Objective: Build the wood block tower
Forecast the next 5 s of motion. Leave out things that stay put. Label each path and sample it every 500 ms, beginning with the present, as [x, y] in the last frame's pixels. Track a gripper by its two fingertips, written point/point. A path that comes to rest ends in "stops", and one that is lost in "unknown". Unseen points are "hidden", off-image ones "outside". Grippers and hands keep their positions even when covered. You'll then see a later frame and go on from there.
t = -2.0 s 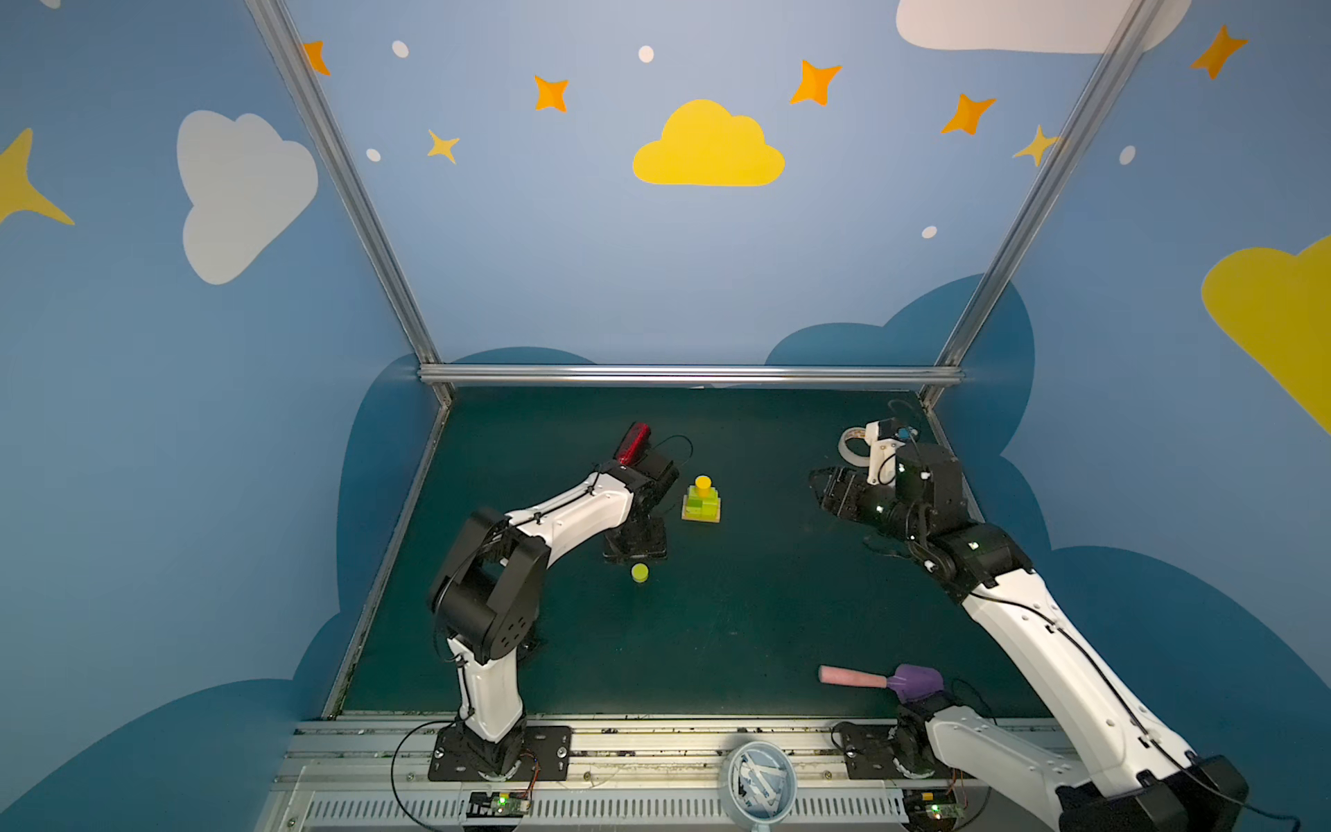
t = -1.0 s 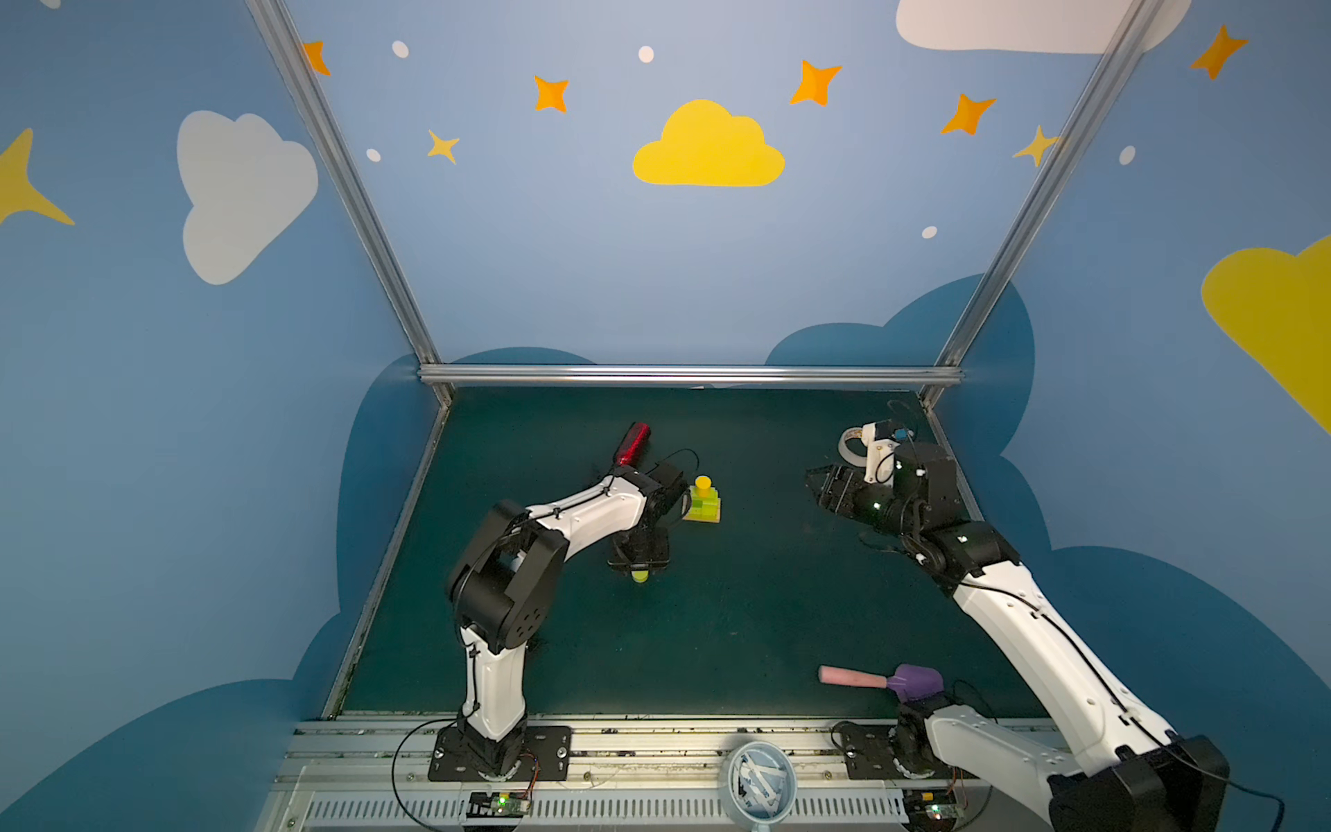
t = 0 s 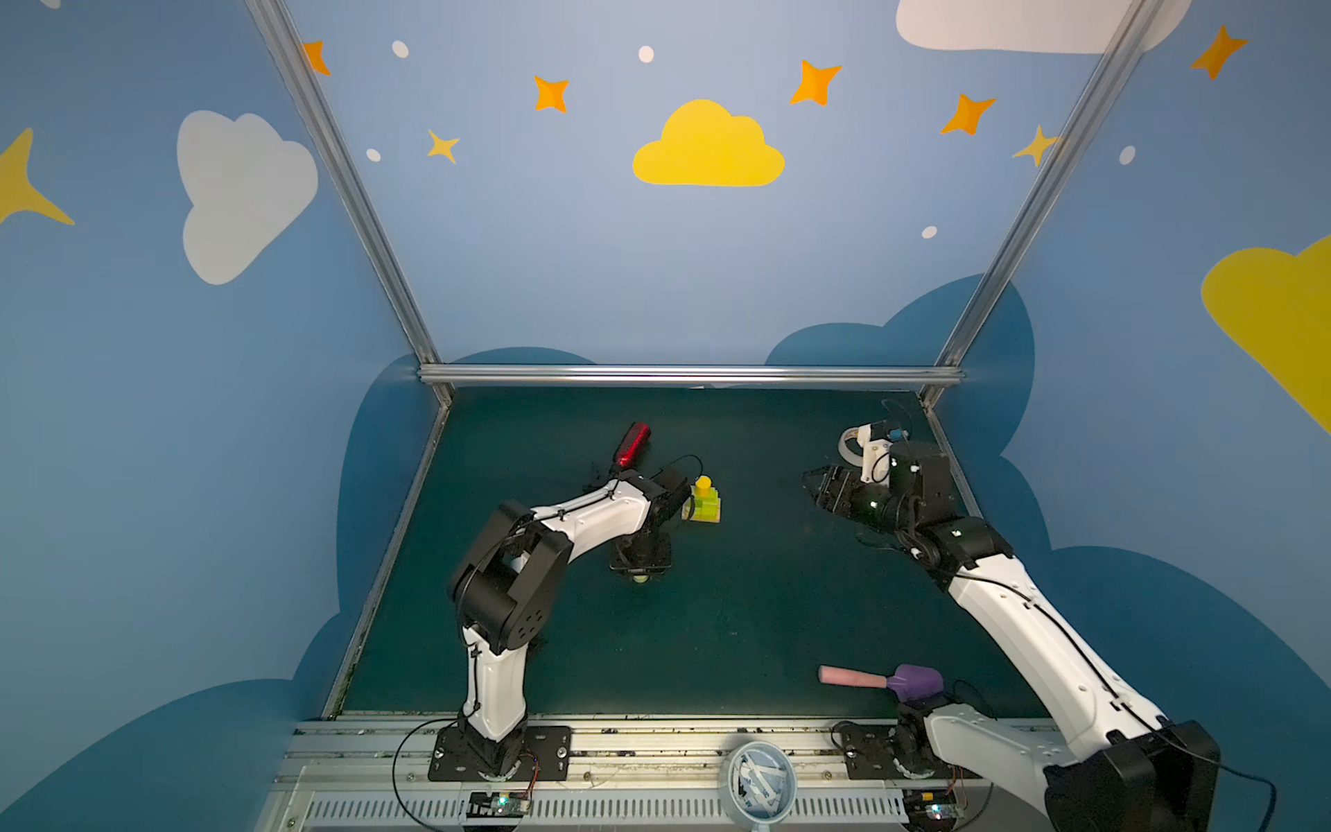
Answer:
small lime-green cylinder block: [641, 572] [641, 572] [641, 572] [638, 572] [643, 568] [657, 516] [683, 478] [695, 472] stops
left gripper: [626, 576]/[657, 574] [628, 576]/[653, 576] [630, 576]/[649, 576] [630, 576]/[649, 576] [632, 570]/[651, 570] [647, 520]/[665, 520] [674, 480]/[693, 480] [687, 474]/[705, 474] [693, 479]/[712, 479] stops

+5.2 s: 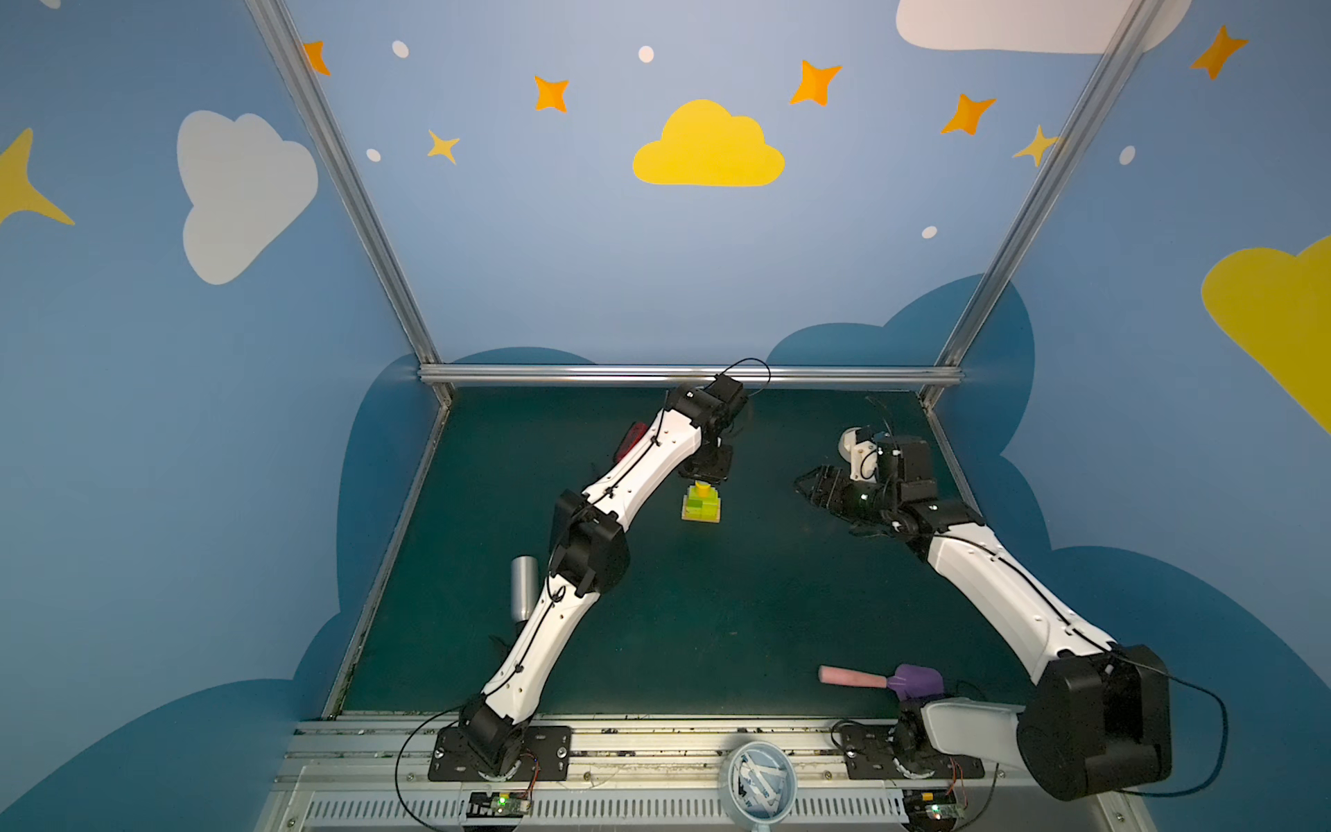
left gripper: [693, 478]/[715, 478] [693, 480]/[715, 480] [691, 475]/[716, 476] [685, 461]/[713, 459] [679, 491]/[688, 467] [660, 517]/[663, 490] [647, 532]/[649, 505] stops
right gripper: [799, 493]/[794, 483] [799, 493]/[794, 483] [798, 493]/[794, 483] [790, 484]/[785, 476] [755, 448]/[751, 441] [724, 449]/[721, 443] [705, 455]/[703, 450] [703, 460]/[701, 456] stops

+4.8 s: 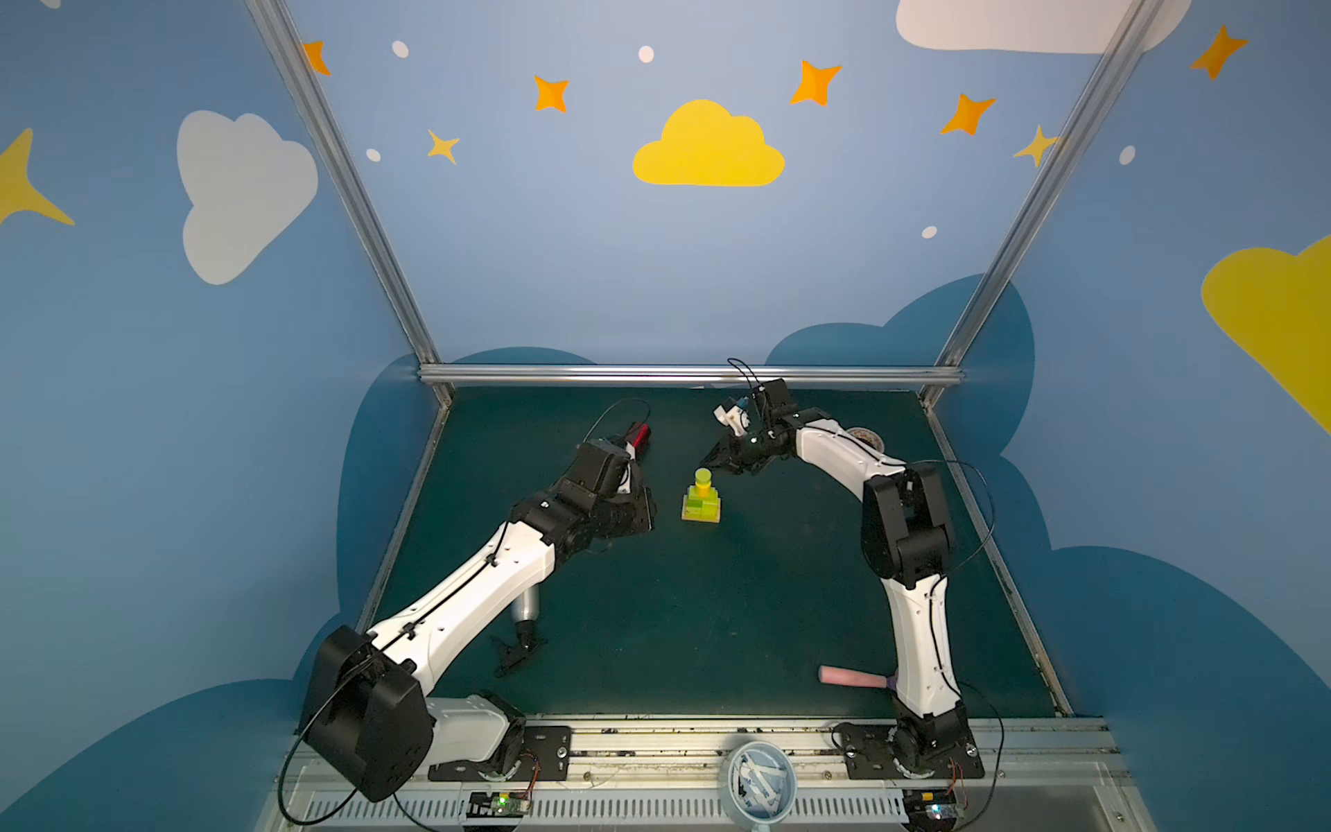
left gripper: [649, 528]/[649, 501] [649, 528]/[649, 501] [660, 514]/[660, 488] [671, 497]/[673, 477] [677, 487]/[681, 473] [683, 478]/[689, 470] stops

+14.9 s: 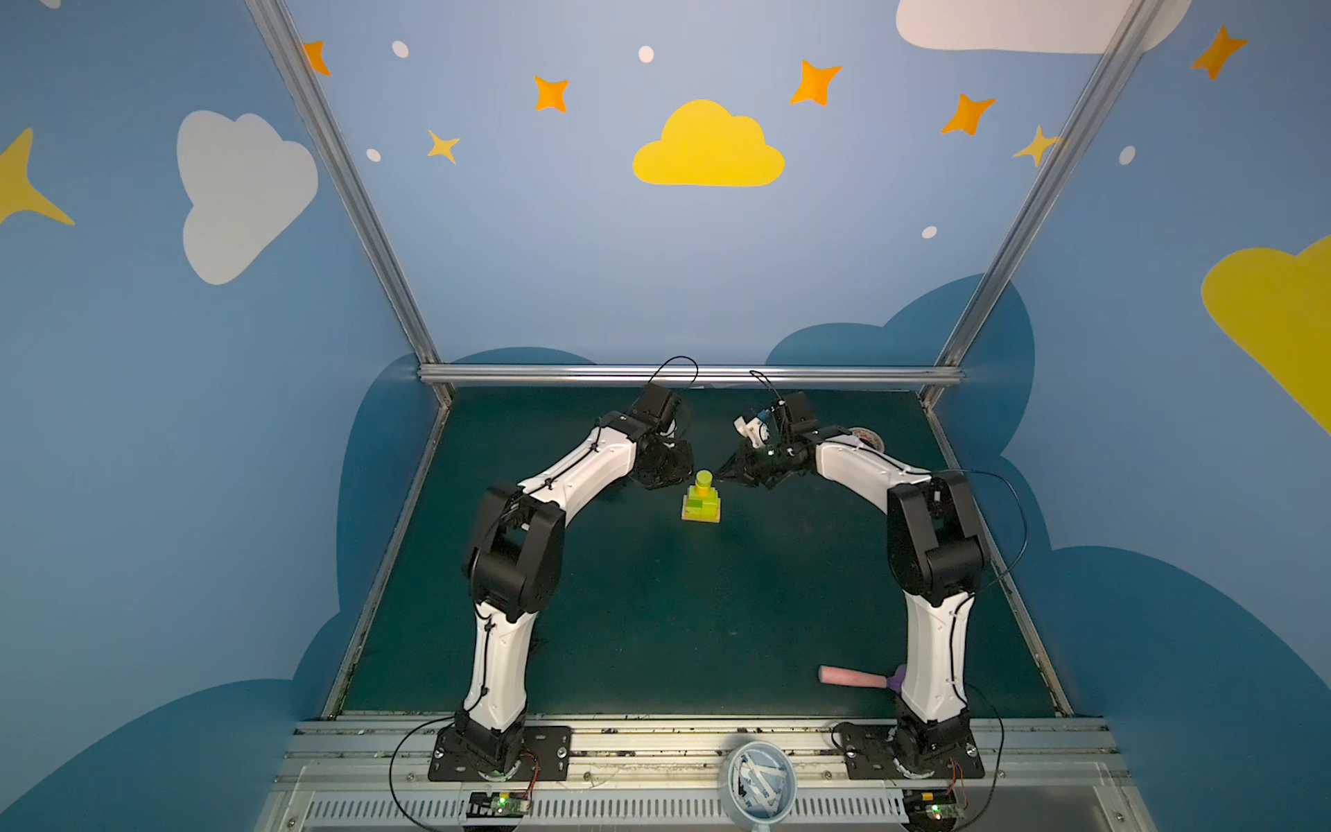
left gripper: [686, 478]/[693, 472] [686, 478]/[693, 472] [686, 478]/[693, 472] [686, 478]/[693, 472] [686, 478]/[693, 472] [686, 478]/[693, 472] [686, 478]/[693, 472] [686, 478]/[693, 472] [680, 476]/[686, 468] [629, 455]/[634, 439] [595, 493]/[593, 462]
right gripper: [720, 478]/[718, 474] [718, 478]/[715, 474] [718, 478]/[715, 474] [718, 478]/[715, 474] [718, 477]/[715, 473] [718, 476]/[715, 472] [718, 476]/[715, 472] [718, 476]/[716, 472] [725, 474]/[723, 469] [769, 455]/[765, 447] [815, 470]/[809, 453]

